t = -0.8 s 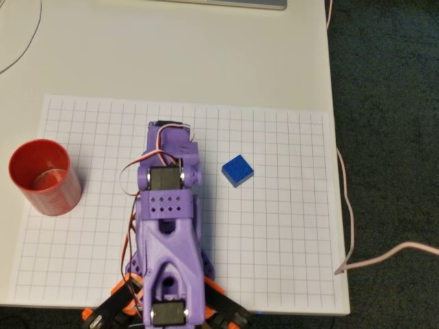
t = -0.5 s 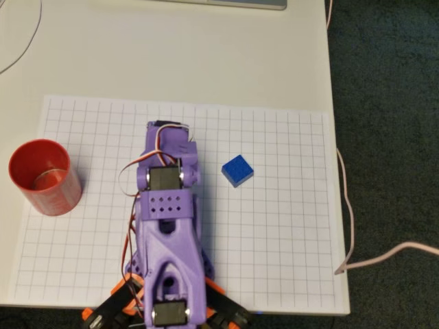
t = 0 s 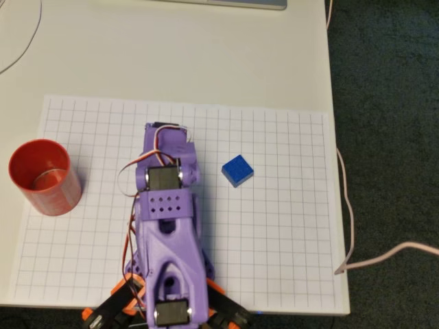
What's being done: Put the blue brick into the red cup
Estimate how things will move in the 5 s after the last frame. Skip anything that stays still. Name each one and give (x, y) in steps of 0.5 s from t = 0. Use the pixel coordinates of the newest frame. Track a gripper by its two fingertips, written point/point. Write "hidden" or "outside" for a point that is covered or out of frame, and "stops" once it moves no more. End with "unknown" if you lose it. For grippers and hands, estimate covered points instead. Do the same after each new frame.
blue brick: (237, 171) (237, 171) (237, 171) (237, 171) (237, 171) (237, 171) (235, 173) (256, 153) hidden hidden hidden
gripper: (163, 135)/(163, 135) (182, 114)/(182, 114) (218, 124)/(218, 124) (225, 159)/(225, 159) (229, 158)/(277, 129) (224, 176)/(271, 153) (218, 184)/(248, 170) (238, 178)/(253, 171) (193, 59)/(198, 40) (28, 137)/(19, 117) (42, 174)/(34, 155)

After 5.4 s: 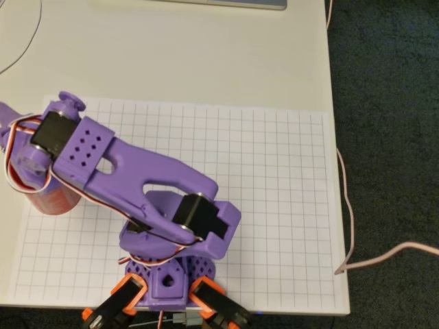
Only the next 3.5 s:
gripper: (33, 177)/outside (38, 174)/(29, 157) (59, 118)/(59, 118) (176, 34)/(176, 34) (166, 90)/(166, 90) (166, 134)/(166, 134) stops

